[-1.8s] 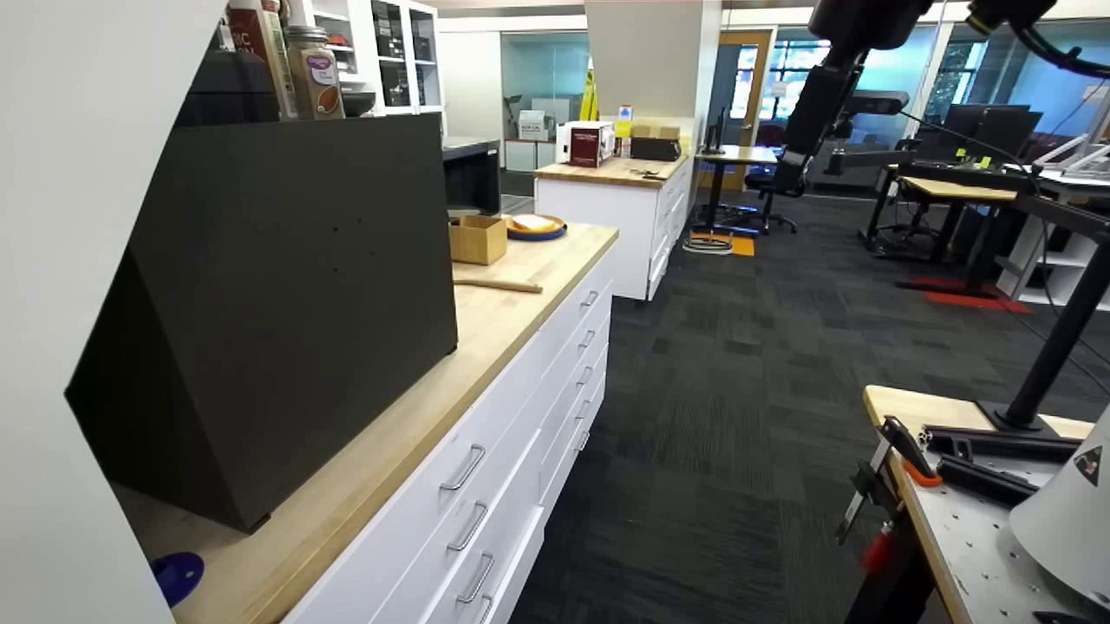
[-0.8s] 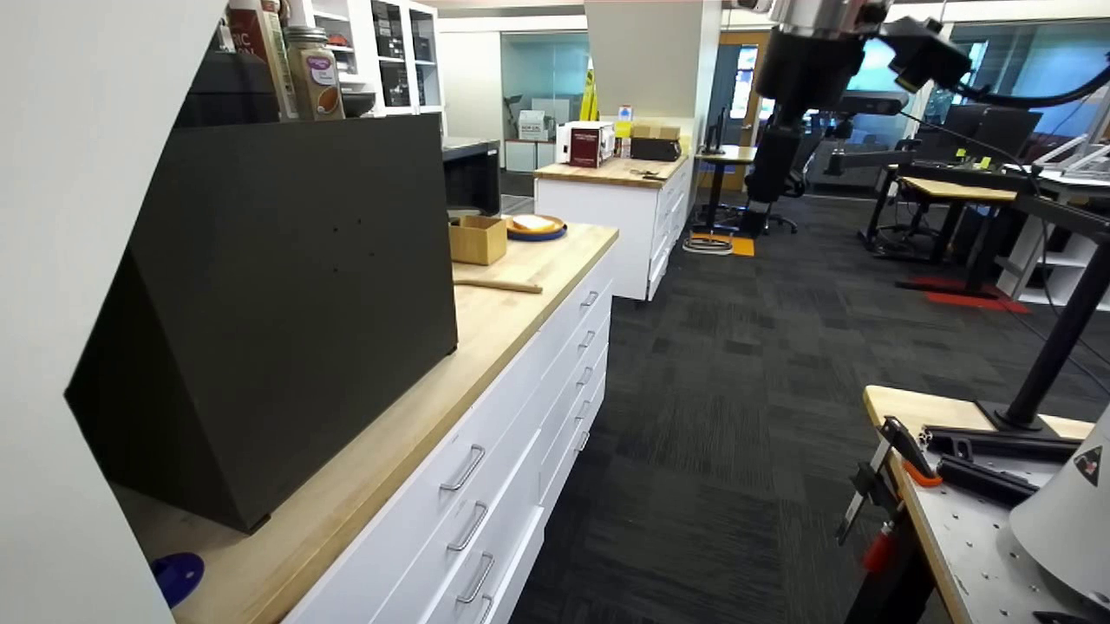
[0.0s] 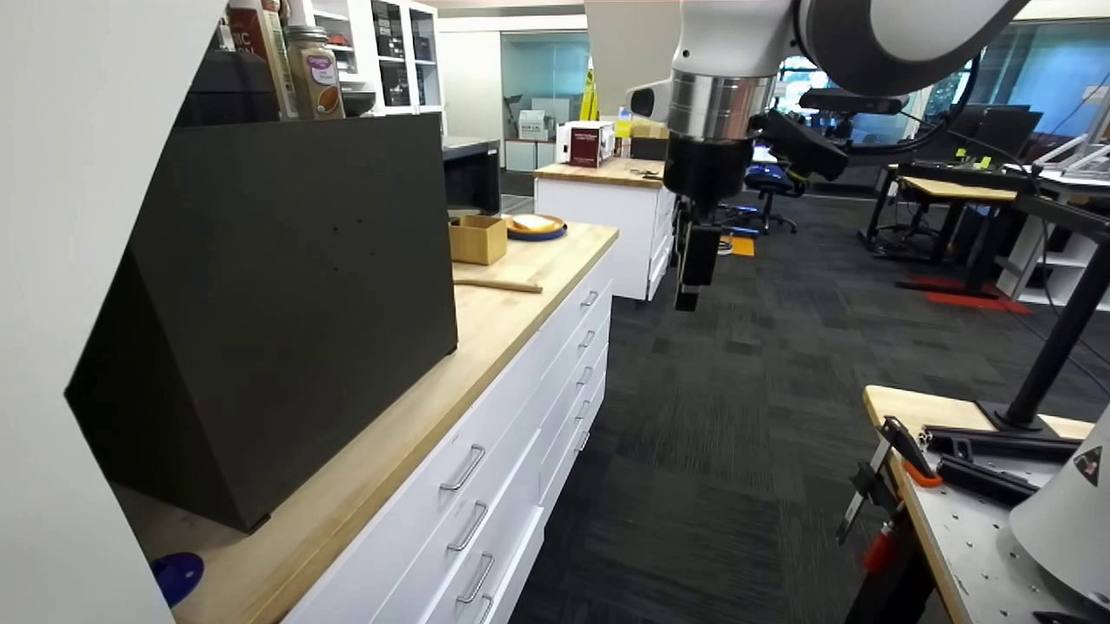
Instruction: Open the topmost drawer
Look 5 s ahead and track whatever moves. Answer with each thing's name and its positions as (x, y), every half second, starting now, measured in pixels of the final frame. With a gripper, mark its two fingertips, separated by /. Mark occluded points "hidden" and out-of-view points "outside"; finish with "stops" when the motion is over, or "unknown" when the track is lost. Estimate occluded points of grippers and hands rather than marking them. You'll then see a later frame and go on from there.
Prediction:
gripper: (675, 265)/(681, 305) (672, 280)/(683, 321) (617, 315)/(644, 356) (573, 330)/(614, 370) (556, 330)/(605, 369) (555, 334)/(606, 371) (542, 358)/(596, 394) (523, 379)/(576, 415) (503, 406)/(553, 441) (497, 426)/(544, 458) (492, 423)/(539, 456)

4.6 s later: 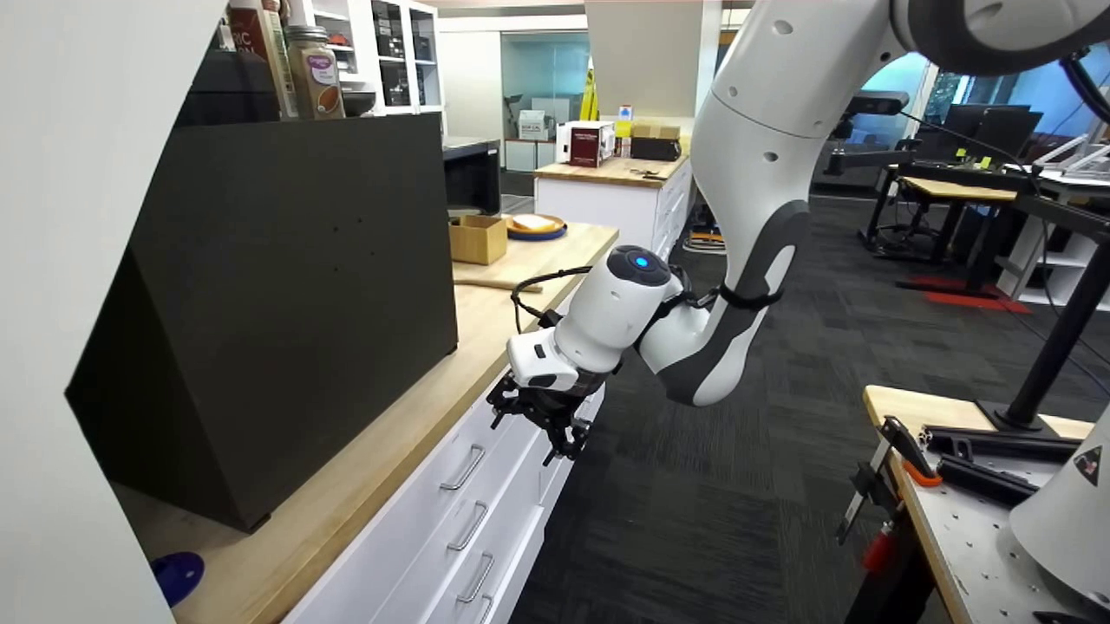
gripper: (496, 427)/(544, 459) (493, 424)/(540, 457) (501, 439)/(545, 470) (500, 454)/(544, 483) (486, 450)/(529, 480) (472, 458)/(514, 491) (462, 461)/(502, 495) (461, 457)/(501, 489) (465, 462)/(506, 492) (475, 481)/(518, 509) (474, 476)/(517, 502)

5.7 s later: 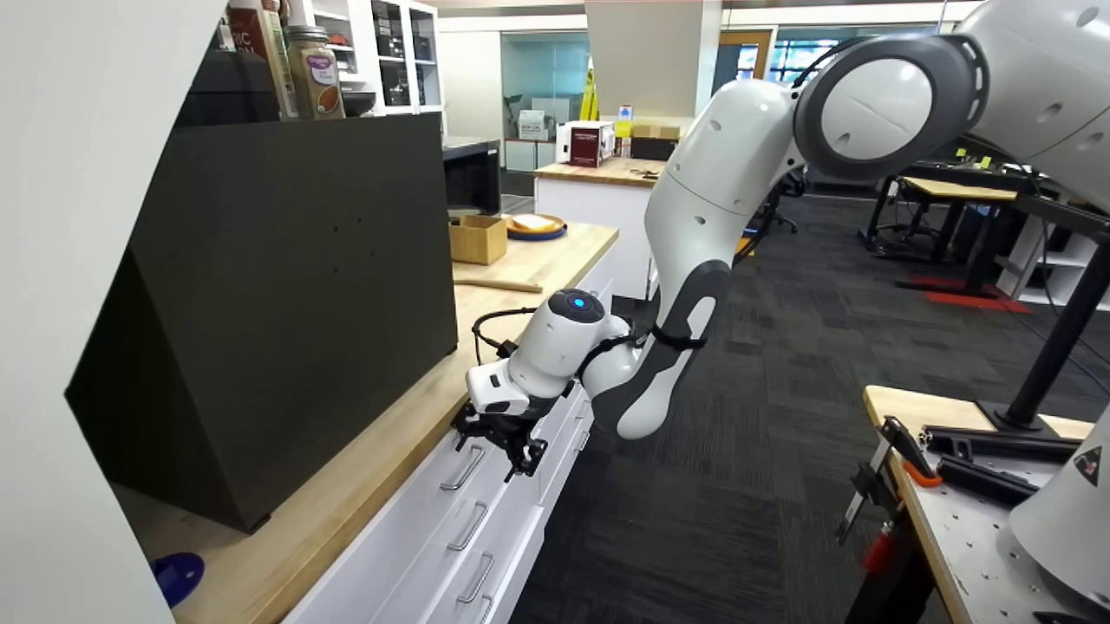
white drawer with metal handle: (447, 471) (447, 471) (447, 471) (447, 471) (447, 471) (447, 471) (447, 471) (451, 473) (455, 478) (470, 488) (478, 494)
gripper: (462, 449)/(505, 477) (472, 462)/(516, 488) (468, 466)/(512, 491) (465, 472)/(510, 495) (461, 476)/(490, 491) (462, 475)/(469, 479) (463, 475)/(468, 478) (468, 477)/(473, 480) (478, 480)/(483, 483) (514, 492)/(520, 495) (542, 500)/(553, 505)

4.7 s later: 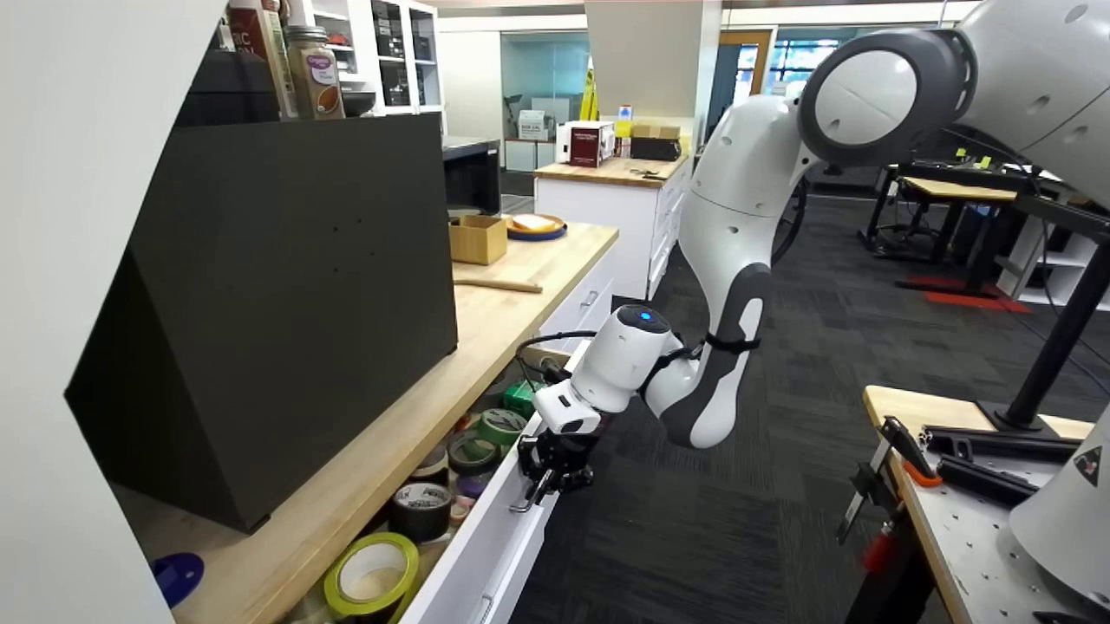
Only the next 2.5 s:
gripper: (530, 496)/(535, 499) (542, 498)/(563, 506) (525, 459)/(575, 475) (524, 442)/(583, 464) (506, 386)/(545, 420) unknown

